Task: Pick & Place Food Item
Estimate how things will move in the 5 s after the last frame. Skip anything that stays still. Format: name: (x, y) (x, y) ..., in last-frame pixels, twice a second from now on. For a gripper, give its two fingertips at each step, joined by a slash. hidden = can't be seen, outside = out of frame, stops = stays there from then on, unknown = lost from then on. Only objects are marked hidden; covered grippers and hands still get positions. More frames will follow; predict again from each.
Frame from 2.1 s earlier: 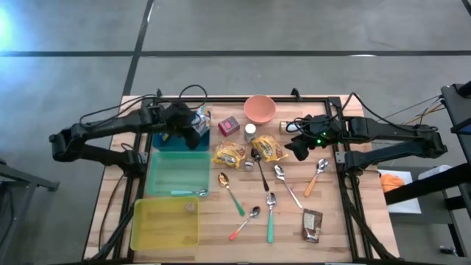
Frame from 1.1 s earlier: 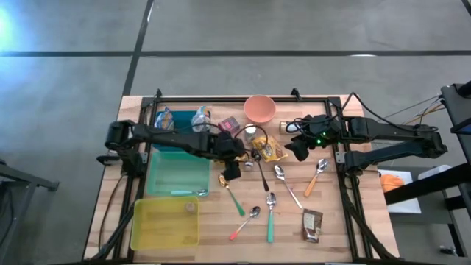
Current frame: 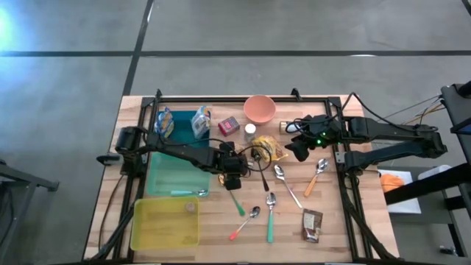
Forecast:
yellow snack bag: (229, 155) (229, 155) (230, 153) (230, 152) (232, 152) (233, 147) (226, 134) (210, 124) (190, 118) (179, 118) (182, 124)
robot's left gripper: (238, 160)/(240, 168) (237, 163)/(238, 171) (235, 160)/(236, 166) (236, 164)/(236, 164) (240, 160)/(240, 160) (238, 150)/(238, 150) (228, 134)/(228, 134) (204, 114)/(204, 114) (183, 105)/(183, 105) (175, 111)/(175, 111) (181, 117)/(181, 117)

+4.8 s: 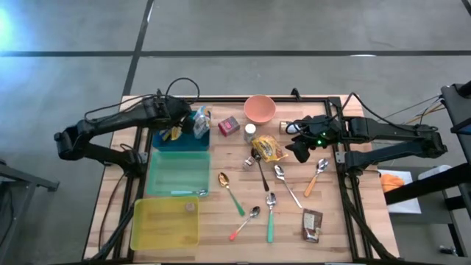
yellow snack bag: (180, 123) (185, 125) (189, 127) (189, 127) (191, 129) stops
robot's left gripper: (176, 116)/(176, 116) (187, 117)/(187, 117) (192, 118)/(192, 118) (192, 119)/(192, 119) (194, 122)/(194, 122) (199, 128)/(199, 128) (200, 129)/(201, 129) (199, 129)/(206, 132) (211, 120)/(219, 124) (221, 134)/(229, 138) (216, 141)/(224, 145)
robot's right gripper: (286, 148)/(291, 141) (286, 148)/(291, 141) (286, 148)/(291, 141) (286, 148)/(291, 141) (285, 148)/(291, 141) (285, 148)/(291, 141) (285, 148)/(291, 141) (285, 148)/(291, 141) (285, 148)/(291, 141) (283, 155)/(286, 145) (268, 159)/(267, 148)

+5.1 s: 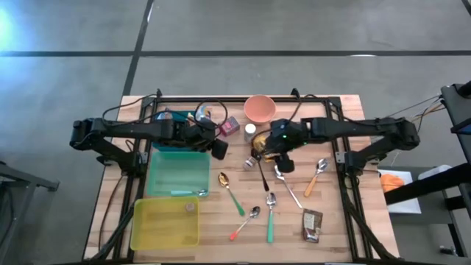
robot's left gripper: (216, 143)/(224, 147) (204, 150)/(212, 155) (197, 153)/(205, 159) (199, 156)/(206, 161) (199, 156)/(206, 161) (209, 153)/(214, 161) (229, 139)/(230, 152) (232, 144)/(231, 157) (242, 152)/(240, 164) (248, 161)/(244, 172) (250, 167)/(246, 176)
robot's right gripper: (267, 160)/(264, 148) (259, 164)/(254, 154) (254, 167)/(247, 159) (254, 170)/(247, 162) (253, 167)/(248, 161) (253, 167)/(251, 158) (251, 168)/(250, 160) (248, 167)/(248, 160) (246, 169)/(246, 162) (249, 177)/(247, 170) (249, 179)/(248, 172)

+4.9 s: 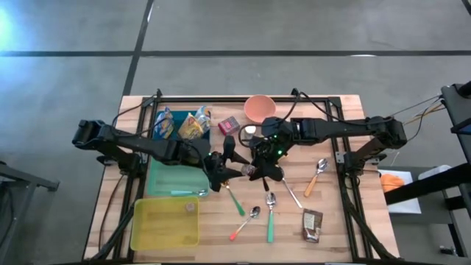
small jam jar: (248, 170) (249, 171) (250, 171) (250, 173) (247, 179) (245, 184) (245, 185) (245, 187) (245, 187) (244, 189) (231, 182)
robot's left gripper: (250, 165)/(246, 176) (248, 171)/(246, 177) (250, 168)/(245, 181) (252, 169)/(245, 184) (252, 174)/(244, 189) (253, 181)/(246, 192) (252, 184)/(245, 193) (250, 187)/(244, 194) (250, 186)/(244, 194) (249, 186)/(243, 195) (235, 178)/(230, 188)
robot's right gripper: (249, 178)/(248, 172) (249, 179)/(248, 173) (248, 179)/(247, 172) (252, 186)/(250, 180) (250, 190)/(249, 185) (247, 195)/(245, 190) (248, 196)/(246, 191) (250, 196)/(248, 191) (249, 195)/(248, 190) (249, 197)/(247, 188) (247, 191)/(246, 182)

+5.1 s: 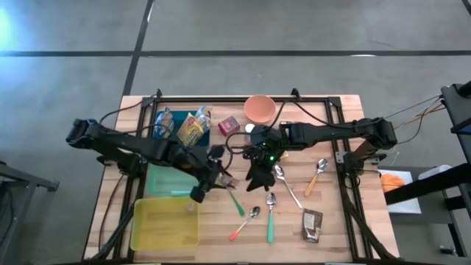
small jam jar: (229, 181) (190, 189) (177, 205) hidden hidden hidden hidden hidden hidden hidden hidden
robot's left gripper: (229, 178)/(225, 188) (194, 181)/(191, 191) (178, 194)/(175, 204) (172, 199)/(171, 209) (177, 203)/(177, 212) (178, 203)/(179, 212) (178, 202)/(180, 211) (180, 201)/(181, 211) (179, 202)/(180, 213) (176, 202)/(178, 218) (174, 194)/(177, 213)
robot's right gripper: (247, 190)/(246, 181) (245, 188)/(245, 178) (244, 187)/(245, 177) (246, 188)/(247, 177) (249, 189)/(249, 177) (249, 188)/(249, 177) (251, 188)/(251, 177) (251, 187)/(251, 175) (251, 187)/(251, 175) (251, 187)/(251, 175) (260, 172)/(267, 160)

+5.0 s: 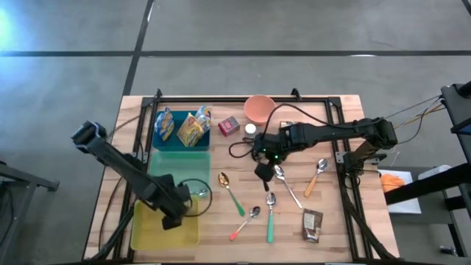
all-silver spoon: (287, 185) (287, 185) (287, 185) (287, 185) (287, 185) (287, 185) (283, 184) (263, 173) (240, 160) (235, 158) (230, 157)
robot's left gripper: (174, 194)/(177, 213) (184, 168)/(192, 185) (203, 166)/(204, 186) (207, 165)/(208, 184) (207, 165)/(208, 185) (207, 166)/(208, 185) (207, 166)/(208, 185) (214, 163)/(221, 179) (226, 161)/(230, 180) (237, 161)/(238, 180) (239, 161)/(239, 174)
robot's right gripper: (260, 172)/(267, 160) (260, 173)/(271, 163) (256, 173)/(268, 164) (270, 180)/(283, 173) (279, 184)/(287, 178) (282, 184)/(286, 181) (279, 183)/(279, 183) (257, 161)/(257, 161) (235, 158)/(235, 158) (228, 156)/(228, 156) (229, 152)/(229, 152)

